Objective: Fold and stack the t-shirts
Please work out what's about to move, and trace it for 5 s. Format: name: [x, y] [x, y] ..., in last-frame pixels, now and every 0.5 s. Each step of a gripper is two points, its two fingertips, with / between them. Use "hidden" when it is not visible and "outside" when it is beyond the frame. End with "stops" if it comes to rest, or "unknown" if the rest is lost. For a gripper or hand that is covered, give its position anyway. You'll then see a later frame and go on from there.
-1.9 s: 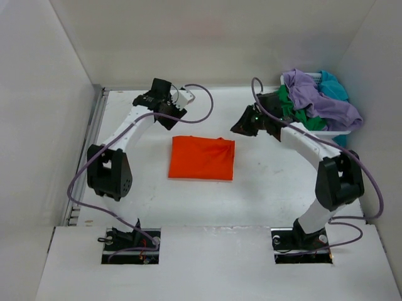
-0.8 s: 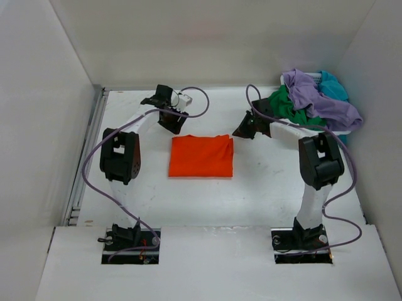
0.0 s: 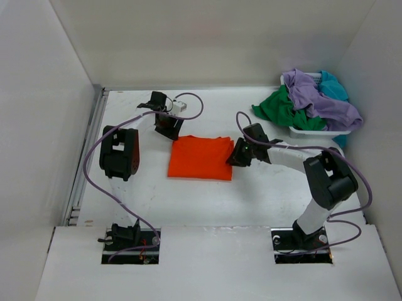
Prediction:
orange t-shirt: [201, 158] [203, 161] [207, 162] [214, 164] [214, 163] [211, 161] [208, 160] [208, 160] [205, 157] [163, 130] [129, 106]
robot's left gripper: [170, 135]/[178, 140] [178, 142]/[179, 142] [176, 142]/[178, 144] [174, 129]/[182, 134] [186, 146]/[190, 148] [183, 142]/[185, 143] [170, 134]/[183, 142] [176, 158]/[189, 163] [180, 155]/[181, 155] [134, 120]/[136, 121] [102, 104]/[104, 105]
robot's right gripper: [227, 162]/[229, 163] [230, 168]/[230, 168] [237, 171]/[238, 171] [244, 159]/[247, 161] [239, 147]/[240, 147] [238, 139]/[239, 139] [241, 147]/[248, 151] [236, 153]/[243, 157] [244, 145]/[251, 149] [251, 147]/[258, 151] [254, 141]/[262, 145]

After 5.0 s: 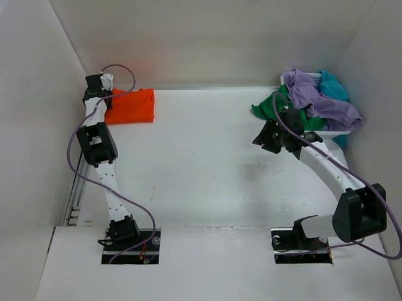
orange t-shirt: [129, 106] [118, 103] stops
purple t-shirt: [321, 103] [321, 103] [321, 103] [320, 103] [296, 111] [271, 119] [219, 103] [200, 119] [199, 149] stops
robot's left gripper: [105, 106]/[107, 107] [84, 95]/[102, 98] [80, 80]/[104, 86] [111, 92]/[134, 100] [107, 98]/[130, 105] [97, 96]/[122, 102] [98, 94]/[123, 100] [89, 97]/[114, 102] [119, 125]/[138, 138] [129, 147]/[145, 160] [134, 150]/[136, 151]
robot's right gripper: [254, 142]/[262, 146] [257, 129]/[267, 133] [307, 96]/[320, 103] [313, 108]/[313, 108] [322, 47]/[322, 47] [300, 30]/[300, 30] [202, 46]/[202, 46] [240, 57]/[240, 57] [242, 122]/[253, 125] [183, 187]/[195, 177] [192, 186]/[193, 185]

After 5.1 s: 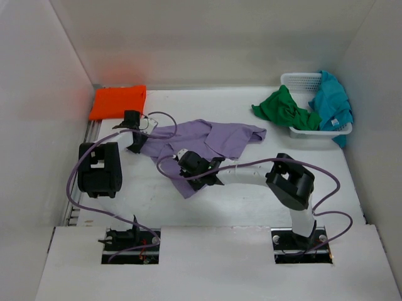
purple t-shirt: [199, 149] [195, 149] [188, 142] [190, 145] [190, 145] [189, 146] [189, 147] [191, 129] [200, 97] [207, 121] [202, 158]
robot's left gripper: [134, 150]/[135, 151] [134, 128]/[135, 128] [136, 94]/[150, 100] [107, 116]/[126, 121] [114, 135]/[130, 136] [122, 134]/[125, 134] [125, 152]/[127, 152] [121, 136]/[123, 136] [107, 49]/[109, 49] [124, 144]/[126, 145] [121, 179]/[124, 180]
robot's right gripper: [192, 185]/[192, 185] [212, 180]/[212, 180] [237, 172]/[237, 172] [242, 163]/[250, 164] [235, 182]/[247, 184] [232, 181]/[244, 184] [223, 191]/[231, 193] [234, 168]/[234, 168] [293, 48]/[293, 48] [272, 176]/[272, 176] [261, 199]/[261, 199]

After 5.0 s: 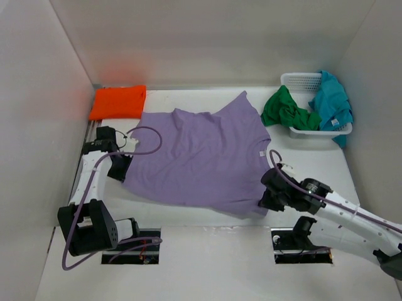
purple t-shirt: [202, 158] [198, 152] [198, 152] [199, 151] [201, 146] [203, 143] [202, 142] [202, 142] [202, 142] [202, 145] [199, 155]
robot's left gripper: [121, 179]/[124, 180] [120, 155]/[123, 156] [130, 184]/[133, 195] [133, 186]/[132, 196] [131, 171]/[132, 173] [134, 152]/[134, 154] [134, 144]/[135, 147] [103, 132]/[115, 141] [116, 159]/[128, 163] [124, 162]/[126, 163] [111, 174]/[115, 176]
robot's right gripper: [260, 203]/[260, 203] [263, 167]/[263, 167] [258, 166]/[258, 166] [262, 166]/[262, 166] [264, 161]/[264, 161] [264, 149]/[264, 149] [261, 140]/[261, 140] [265, 138]/[275, 141] [263, 171]/[273, 177] [264, 178]/[264, 178] [271, 188]/[271, 189]

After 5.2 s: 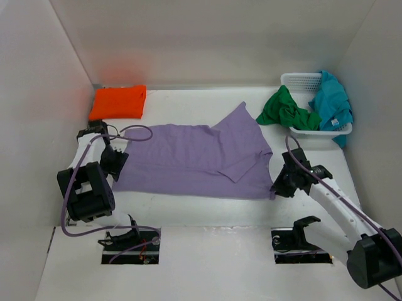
robot's left gripper: [108, 176]/[117, 180] [148, 119]/[156, 132] [233, 165]/[231, 179] [237, 176]/[236, 184] [236, 178]/[235, 182] [231, 163]/[232, 165] [222, 151]/[224, 155] [217, 148]/[222, 156] [144, 140]/[156, 149] [105, 172]/[119, 175] [120, 174]/[122, 175]

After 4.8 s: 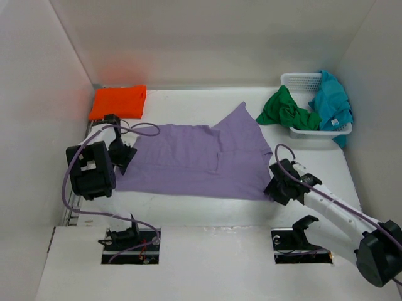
purple t-shirt: [199, 159] [199, 160] [198, 172] [197, 177] [197, 177] [197, 178] [196, 179] [196, 180] [195, 185] stops
robot's left gripper: [114, 169]/[123, 173] [120, 178]/[121, 179] [115, 189]/[117, 190] [99, 180]/[111, 187] [108, 145]/[121, 146] [113, 148]/[126, 147] [121, 148]/[124, 148] [126, 146]/[127, 146] [129, 183]/[133, 185] [126, 168]/[135, 174] [129, 177]/[136, 180]
robot's right gripper: [266, 193]/[274, 198] [268, 197]/[268, 197] [270, 210]/[270, 210] [267, 192]/[274, 195] [247, 117]/[258, 121] [243, 114]/[253, 118] [240, 118]/[240, 118] [239, 124]/[239, 124] [246, 174]/[246, 174] [243, 171]/[243, 171] [240, 173]/[240, 173]

